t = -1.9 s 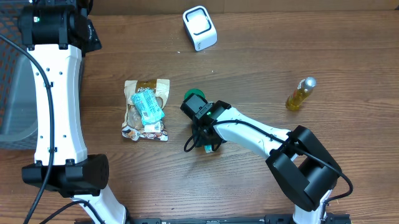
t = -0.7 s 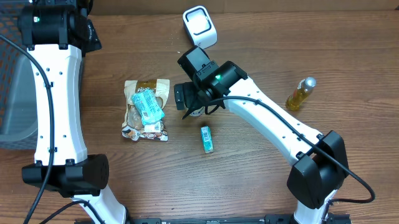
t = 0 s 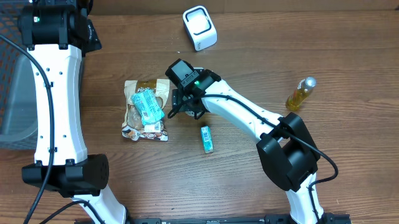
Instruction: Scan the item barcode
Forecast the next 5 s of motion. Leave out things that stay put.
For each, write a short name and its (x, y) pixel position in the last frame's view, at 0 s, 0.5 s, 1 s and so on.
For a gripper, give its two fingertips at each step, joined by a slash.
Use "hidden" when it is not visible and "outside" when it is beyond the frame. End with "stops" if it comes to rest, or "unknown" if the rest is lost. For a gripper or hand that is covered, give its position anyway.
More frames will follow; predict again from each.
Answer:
white jar with green lid: (195, 103) (195, 103) (198, 103) (208, 102) (214, 101) stops
robot's right gripper: (180, 105)/(204, 105) (182, 101)/(205, 102) (190, 103)/(207, 103) (204, 105)/(220, 97) (205, 105)/(232, 96) (203, 94)/(232, 93) (202, 98)/(230, 97) (206, 102)/(236, 101) (211, 108)/(242, 106) (206, 101)/(237, 100) (205, 98)/(235, 98)

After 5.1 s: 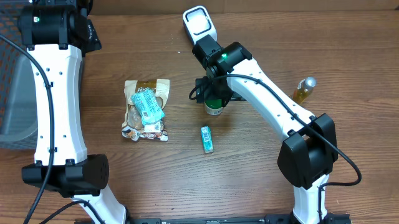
robot's right gripper: (204, 98)/(235, 97) (201, 97)/(230, 97) (201, 101)/(228, 101) (201, 100)/(227, 100) (200, 99)/(227, 99) (200, 99)/(227, 99) (200, 98)/(227, 98) (202, 98)/(226, 98) (203, 98)/(225, 98) (204, 99)/(225, 99) (206, 102)/(225, 102)

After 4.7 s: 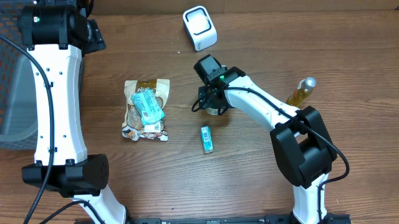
white jar with green lid: (214, 101) (217, 103) (221, 106) (218, 116) (213, 133) (211, 134) (209, 134) (208, 135) stops
robot's right gripper: (205, 102)/(225, 102) (205, 102)/(226, 101) (212, 107)/(228, 106) (211, 119)/(228, 119) (205, 129)/(222, 132) (202, 131)/(220, 133) (201, 131)/(218, 134) (201, 133)/(218, 136) (198, 133)/(215, 137) stops

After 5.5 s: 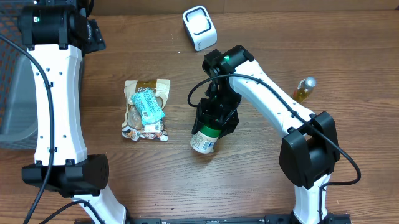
white jar with green lid: (206, 138) (205, 138) (199, 116) (202, 61) (201, 15) (200, 3) (200, 4) (201, 7) (205, 9) (238, 53) (255, 98)
robot's right gripper: (197, 134)/(214, 138) (196, 134)/(213, 138) (192, 110)/(208, 113) (196, 54)/(209, 58) (196, 12)/(211, 11) (194, 6)/(209, 4) (196, 8)/(210, 6) (196, 12)/(210, 11) (198, 11)/(212, 10) (228, 66)/(245, 65) (248, 97)/(265, 98)

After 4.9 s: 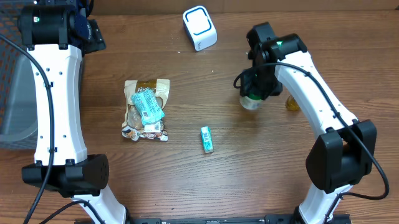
white jar with green lid: (252, 96) (263, 108) (266, 112) stops
robot's right gripper: (245, 94)/(262, 94) (256, 105)/(272, 106) (255, 110)/(278, 110) (243, 79)/(274, 81) (224, 89)/(248, 92) (216, 106)/(239, 107) (214, 105)/(239, 106) stops

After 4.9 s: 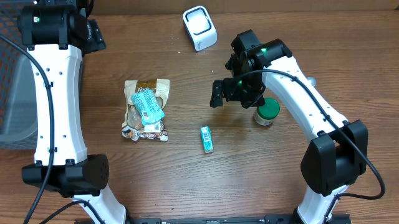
small teal tissue pack: (206, 139) (206, 139) (206, 139) (206, 139) (206, 139) (206, 139) (206, 139) (204, 140) (194, 144) stops
robot's right gripper: (213, 104)/(241, 105) (211, 100)/(238, 101) (210, 99)/(238, 100) (210, 99)/(238, 100) (209, 97)/(237, 97) (228, 106)/(228, 106) (228, 118)/(228, 118) (214, 131)/(216, 131) (197, 145)/(207, 142) (193, 142)/(205, 138) (199, 141)/(208, 139)

